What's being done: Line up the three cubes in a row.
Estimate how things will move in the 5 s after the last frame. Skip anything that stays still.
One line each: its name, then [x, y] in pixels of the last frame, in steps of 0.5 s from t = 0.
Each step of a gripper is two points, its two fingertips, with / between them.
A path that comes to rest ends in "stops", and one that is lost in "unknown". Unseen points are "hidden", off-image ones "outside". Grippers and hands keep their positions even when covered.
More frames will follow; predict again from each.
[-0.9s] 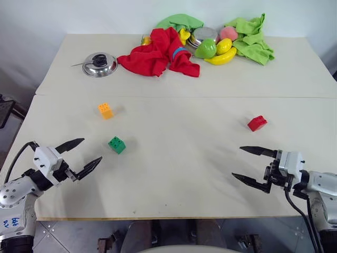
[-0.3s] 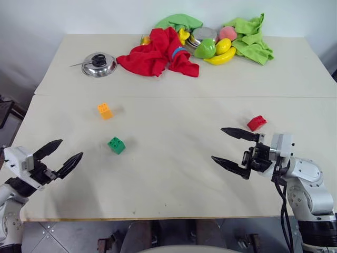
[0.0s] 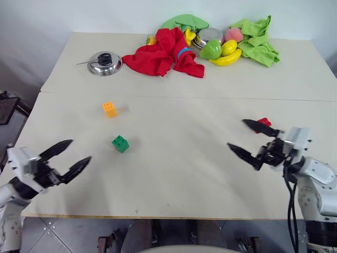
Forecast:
red cube: [262, 125] [260, 124] [259, 123] [253, 125] [232, 138] [219, 146] [219, 146] [221, 147] stops
green cube: [121, 144] [119, 144] [118, 145] [117, 146] [115, 146] [115, 146] [114, 146] [116, 145] [116, 145] [122, 143] [197, 140]
orange cube: [110, 110] [108, 110] [106, 111] [105, 111] [103, 112] [103, 112] [102, 112] [105, 111] [104, 111] [108, 110] [108, 110]
left gripper: [73, 140]/[92, 156] [98, 139]/[113, 159] [122, 139]/[134, 163] [136, 140]/[146, 166] [136, 140]/[144, 166] [133, 138]/[142, 164] [69, 142]/[90, 156] [55, 147]/[78, 157] [104, 135]/[120, 153] [120, 140]/[127, 148] [196, 135]/[197, 147]
right gripper: [242, 120]/[227, 143] [248, 119]/[235, 135] [254, 117]/[244, 127] [251, 119]/[245, 125] [226, 132]/[225, 142] [213, 134]/[216, 154] [229, 135]/[225, 163] [242, 131]/[233, 159] [243, 132]/[234, 161] [247, 143]/[238, 171] [267, 149]/[253, 176]

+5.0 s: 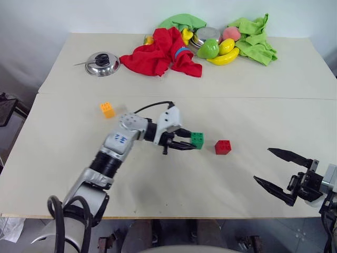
green cube: [197, 140] [191, 148] stops
orange cube: [108, 110] [110, 109] [107, 110] [109, 110] [111, 109] [111, 109] [111, 109] [113, 112] [128, 124] [142, 137] [151, 142]
left gripper: [196, 135]/[197, 147] [189, 141]/[190, 154] [179, 133]/[180, 155] [100, 120]/[115, 138] [60, 142]/[82, 150] [77, 129]/[96, 134] [94, 117]/[110, 119] [107, 112]/[120, 113] [124, 121]/[133, 128] [141, 131]/[146, 144] [151, 136]/[155, 149]
right gripper: [267, 149]/[253, 176] [269, 151]/[254, 178] [254, 149]/[244, 179] [230, 138]/[224, 170] [232, 134]/[225, 165] [231, 136]/[224, 167] [230, 137]/[223, 168] [233, 140]/[225, 170] [246, 145]/[236, 175] [259, 151]/[248, 179] [264, 156]/[252, 185]

